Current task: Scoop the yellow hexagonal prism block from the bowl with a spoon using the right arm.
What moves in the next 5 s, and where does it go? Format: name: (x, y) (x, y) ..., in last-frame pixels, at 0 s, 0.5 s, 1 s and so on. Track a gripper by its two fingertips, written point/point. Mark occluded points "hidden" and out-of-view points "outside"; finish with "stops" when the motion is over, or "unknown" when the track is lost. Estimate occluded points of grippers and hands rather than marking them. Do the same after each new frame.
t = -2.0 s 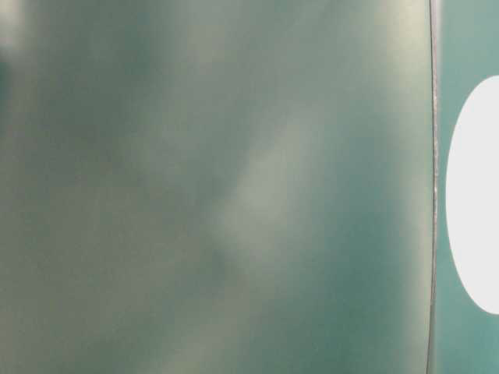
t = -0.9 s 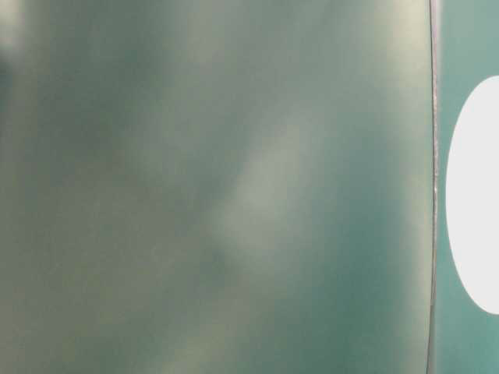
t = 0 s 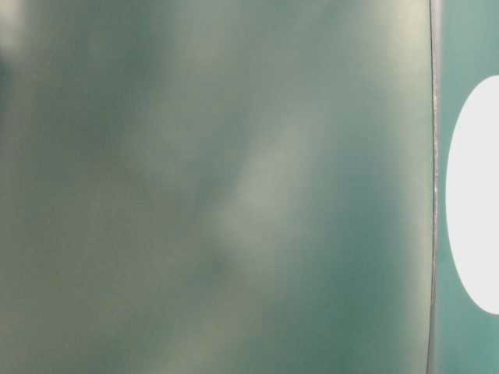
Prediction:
red plastic spoon: hidden hidden hidden hidden hidden hidden hidden hidden hidden (495, 16) (454, 28)

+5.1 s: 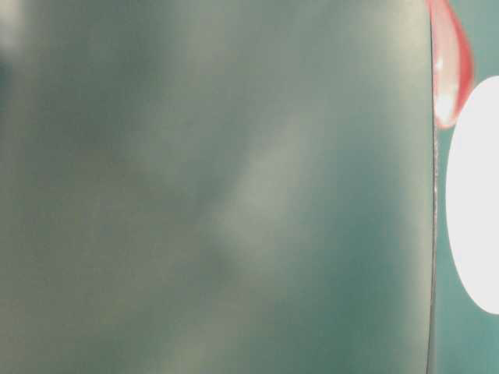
red plastic spoon: (443, 31) (383, 43) (374, 67) (405, 93) (425, 111) (449, 100) (474, 88) (484, 96) (484, 120) (480, 148) (478, 168)
robot's right gripper: outside outside/(344, 16) (326, 34)/(326, 50) (385, 71)/(381, 82) (398, 80)/(395, 91) (433, 75)/(426, 86) (463, 67)/(452, 78) (480, 77)/(467, 88) (483, 115)/(469, 124) (469, 145)/(455, 150) (455, 172)/(442, 172)

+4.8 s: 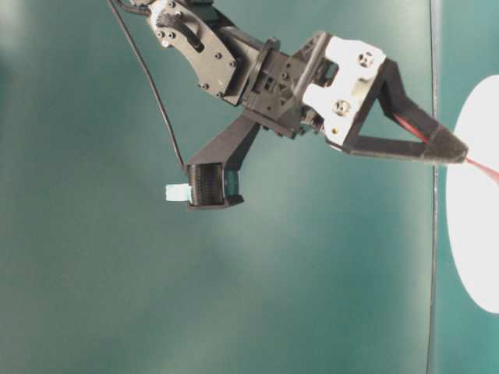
red plastic spoon: (476, 165) (482, 175) (480, 160) (478, 145) (472, 133) (451, 133) (430, 134) (399, 135) (352, 138) (344, 139) (328, 147)
yellow hexagonal prism block: hidden hidden hidden hidden hidden hidden hidden (403, 211) (357, 200) (350, 198) (333, 206)
robot's right gripper: (457, 166)/(444, 167) (468, 173)/(452, 172) (474, 150)/(456, 150) (464, 135)/(447, 137) (461, 117)/(442, 119) (464, 97)/(446, 100) (461, 96)/(443, 99) (374, 104)/(366, 107) (324, 102)/(320, 107) (321, 103)/(317, 108) (292, 117)/(291, 122)

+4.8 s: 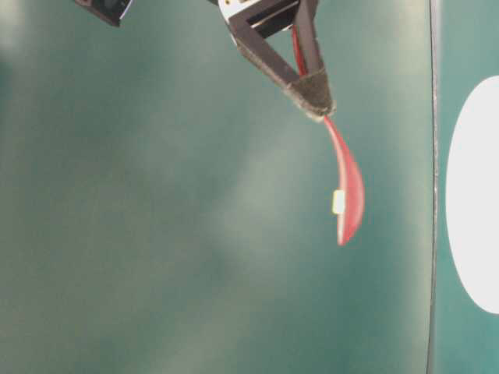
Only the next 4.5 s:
red plastic spoon: (335, 143) (315, 153) (309, 151) (303, 150) (293, 143) stops
yellow hexagonal prism block: (342, 203) (319, 212) (313, 212) (307, 210) (297, 204) stops
robot's right gripper: (310, 109)/(307, 114) (290, 117)/(289, 122) (291, 117)/(290, 122) (280, 115)/(281, 119) (264, 104)/(268, 111) stops

